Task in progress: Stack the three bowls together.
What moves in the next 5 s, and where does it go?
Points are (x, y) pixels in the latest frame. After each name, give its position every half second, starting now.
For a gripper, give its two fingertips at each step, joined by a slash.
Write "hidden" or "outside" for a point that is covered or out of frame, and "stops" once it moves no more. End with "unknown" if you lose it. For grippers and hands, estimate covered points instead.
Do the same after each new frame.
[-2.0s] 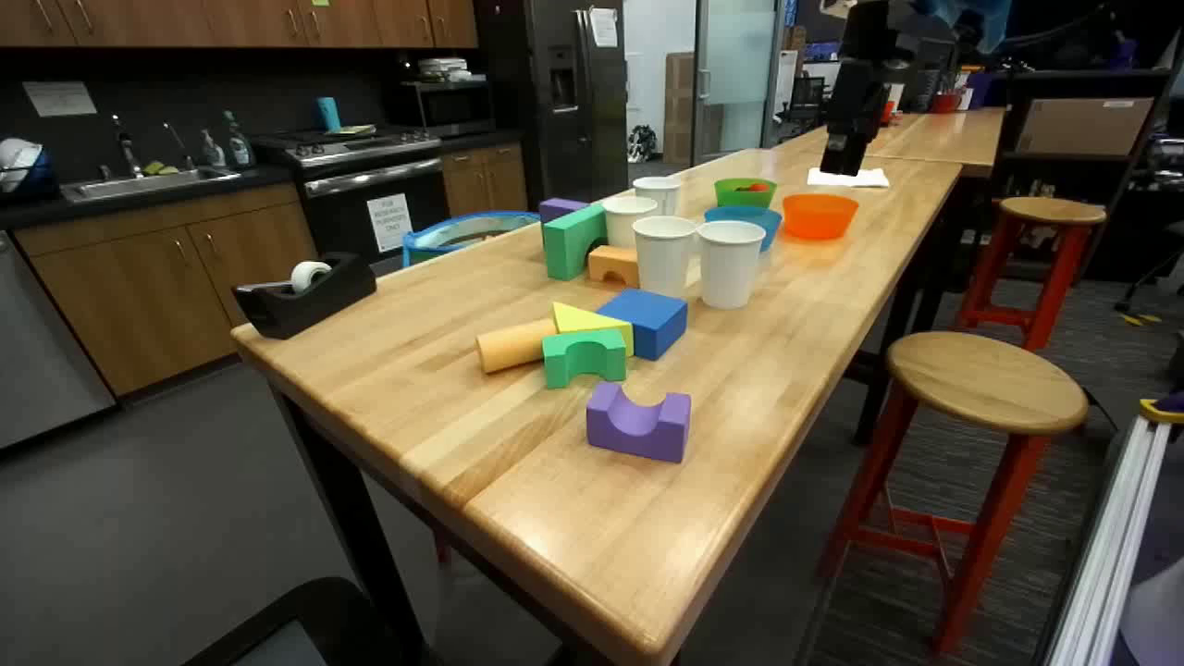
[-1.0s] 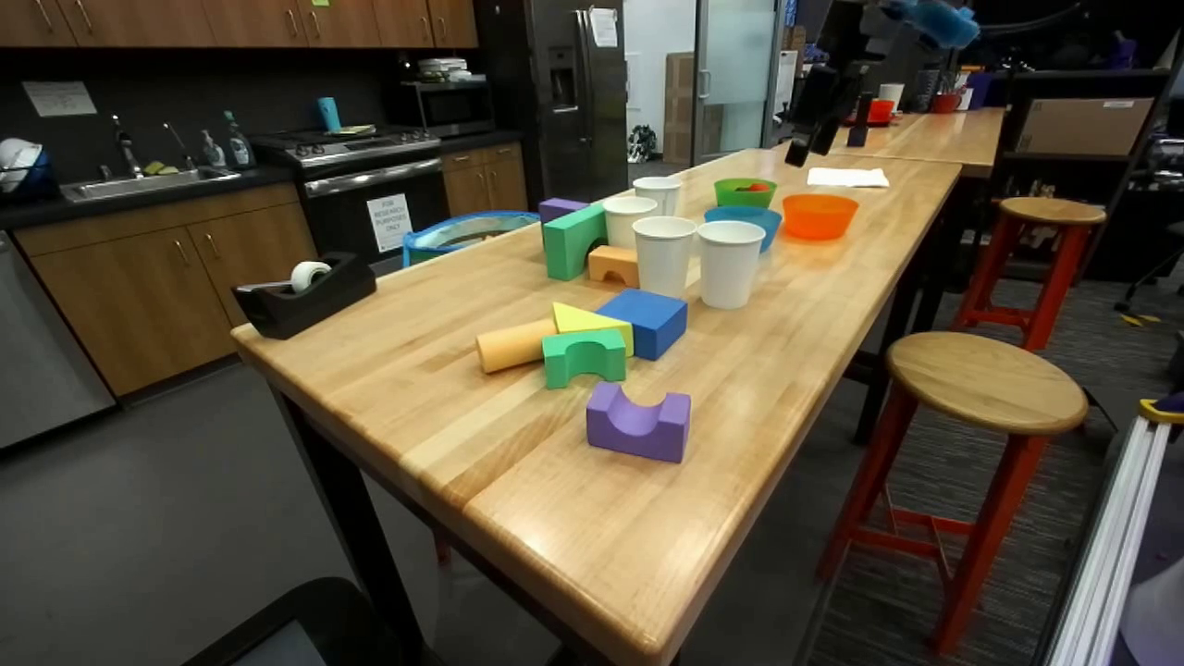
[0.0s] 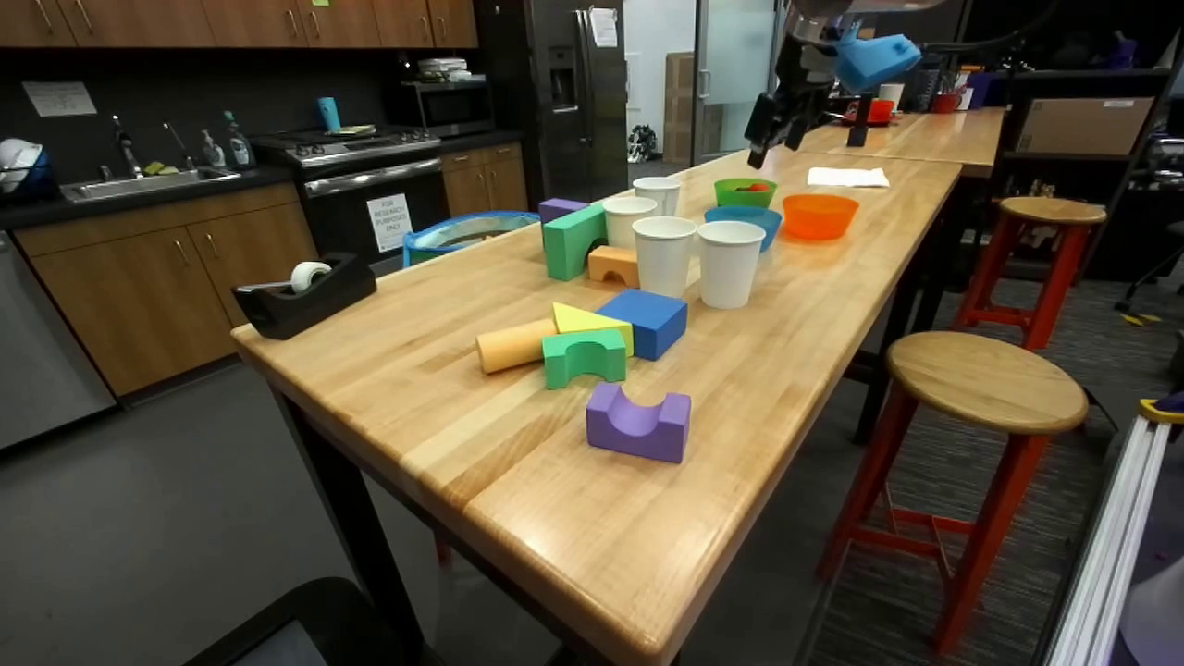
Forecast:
orange bowl: (820, 216) (820, 216) (820, 216) (820, 216) (820, 216) (820, 216) (822, 216) (816, 214) (808, 209) (803, 178) (794, 148)
gripper: (789, 150)/(755, 168) (779, 165)/(753, 180) (793, 184)/(767, 199) (809, 185)/(780, 197) (805, 197)/(776, 208) (810, 202)/(780, 213) (806, 212)/(783, 220) (794, 219)/(789, 221) (789, 206)/(788, 206) (783, 183)/(781, 184) (773, 161)/(772, 163)

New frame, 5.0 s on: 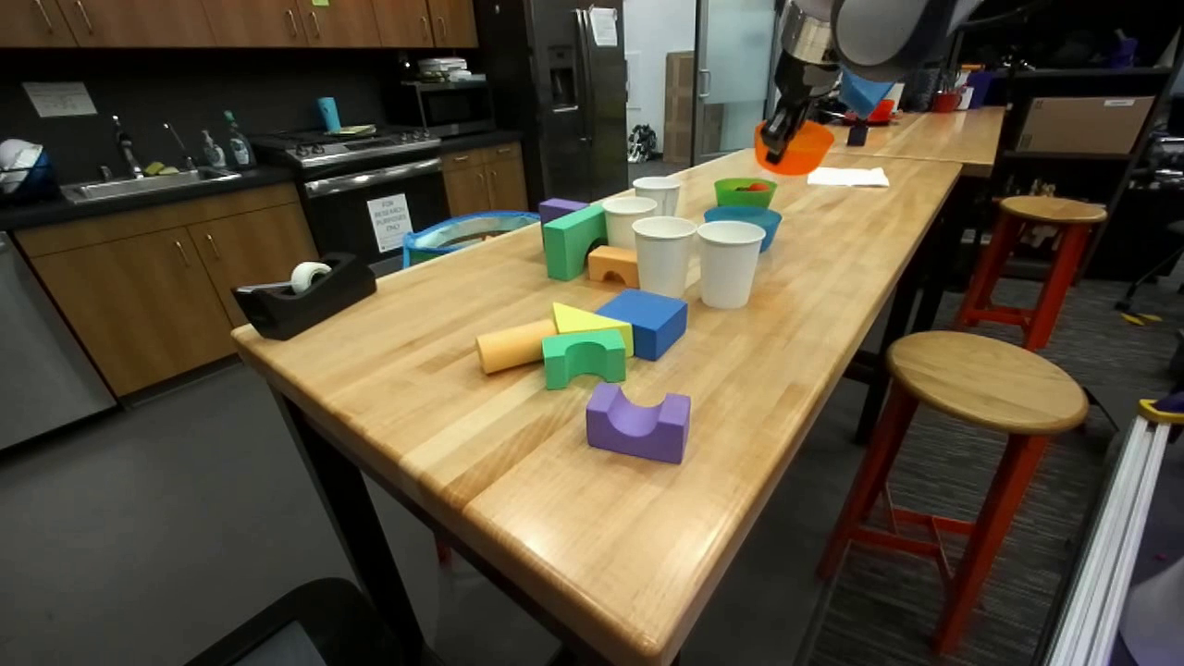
orange bowl: (794, 148) (775, 131) (762, 149) (762, 169) (747, 179) (742, 192) (744, 200) (747, 209) (749, 213) (763, 215) (774, 218)
blue bowl: (742, 229) (742, 229) (742, 229) (742, 229) (742, 229) (742, 229) (742, 229) (742, 229) (746, 229) (761, 228) (772, 227)
gripper: (773, 161)/(772, 163) (760, 145)/(760, 147) (758, 166)/(758, 168) (762, 184)/(762, 186) (748, 191)/(748, 193) (741, 202)/(741, 203) (743, 208)/(743, 209) (749, 217)/(749, 218) (750, 221)/(750, 222) (760, 220)/(760, 221) (773, 219)/(772, 222)

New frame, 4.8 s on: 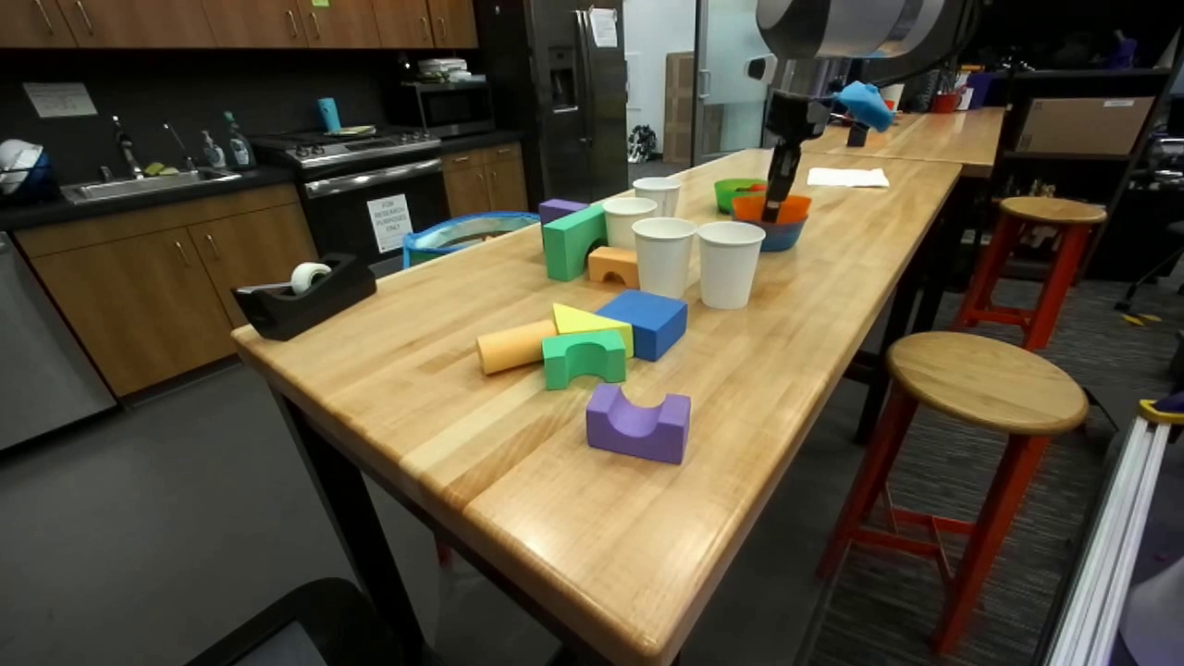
gripper: (768, 221)/(768, 222) (774, 214)/(773, 223) (774, 187)/(771, 209) (780, 145)/(760, 169) (810, 140)/(770, 161) (827, 152)/(779, 170) (810, 149)/(767, 167) (767, 147)/(739, 165) (767, 147)/(741, 167) (748, 161)/(731, 180) (737, 162)/(720, 173)

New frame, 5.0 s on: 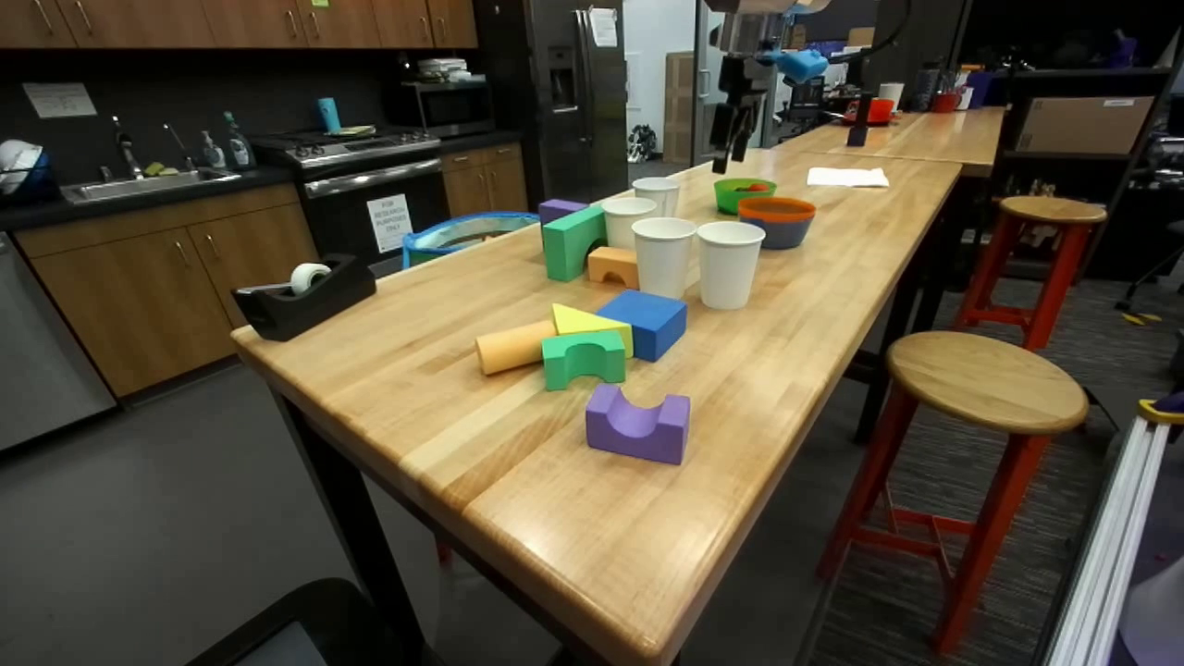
green bowl: (746, 196) (746, 196) (746, 196) (746, 196) (746, 196) (746, 196) (743, 196) (738, 191) (735, 187) (734, 181) (738, 163)
gripper: (737, 162)/(720, 173) (744, 176)/(727, 185) (740, 182)/(723, 190) (739, 190)/(722, 197) (740, 196)/(722, 202) (737, 208)/(724, 212) (730, 208)/(727, 209) (726, 195)/(724, 195) (723, 192)/(721, 193) (719, 183)/(718, 183) (720, 165)/(719, 165)

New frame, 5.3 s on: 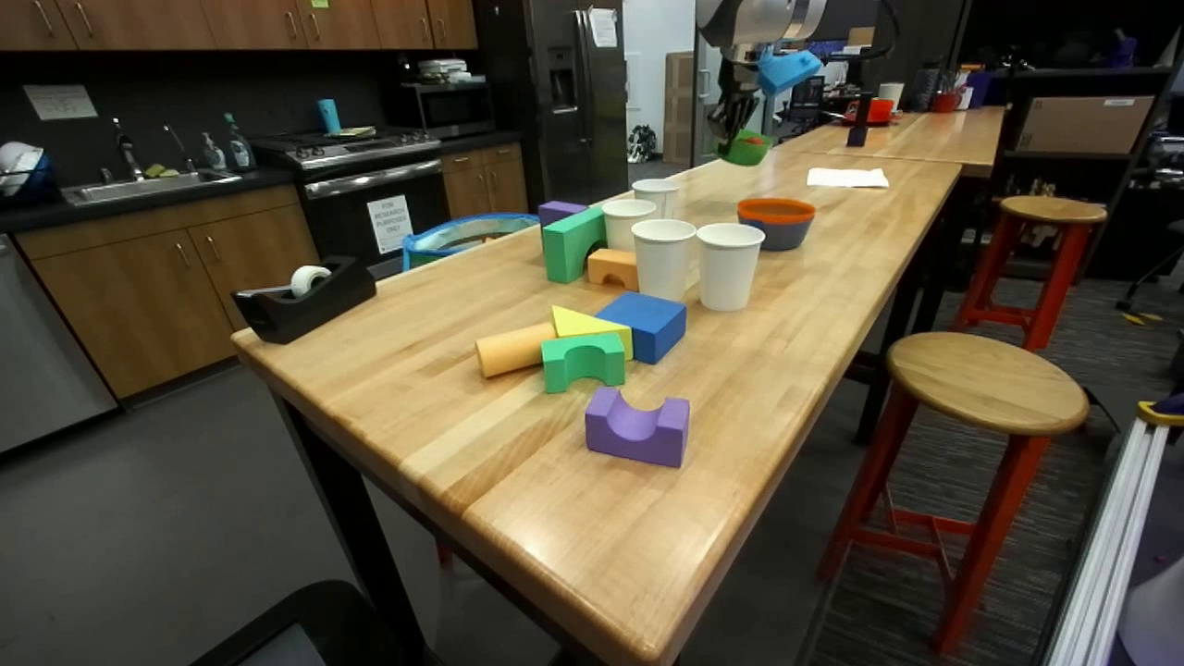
green bowl: (744, 148) (762, 133) (779, 130) (790, 129) (788, 134) (787, 148) (786, 163) (784, 178) (779, 183) stops
small red toy: (751, 141) (768, 125) (787, 123) (801, 121) (801, 124) (800, 137) (799, 152) (797, 167) (790, 172) (787, 174) hidden
gripper: (725, 151)/(724, 152) (741, 137)/(740, 138) (762, 141)/(760, 142) (776, 144)/(775, 145) (780, 149)/(779, 151) (783, 171)/(783, 172) (785, 184)/(785, 186) (786, 193)/(786, 194) (781, 196)/(781, 198) stops

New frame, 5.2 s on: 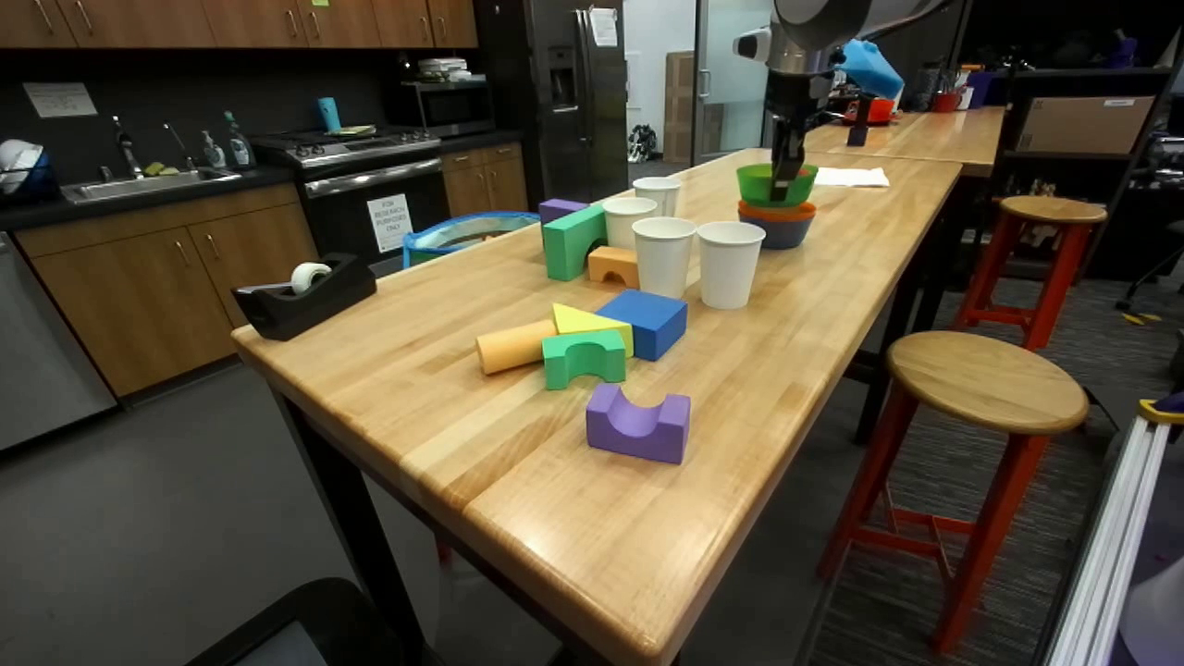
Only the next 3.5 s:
gripper: (777, 198)/(777, 200) (781, 199)/(782, 202) (784, 188)/(785, 204) (784, 174)/(787, 201) (779, 146)/(779, 171) (793, 102)/(785, 114) (805, 100)/(799, 109) unknown

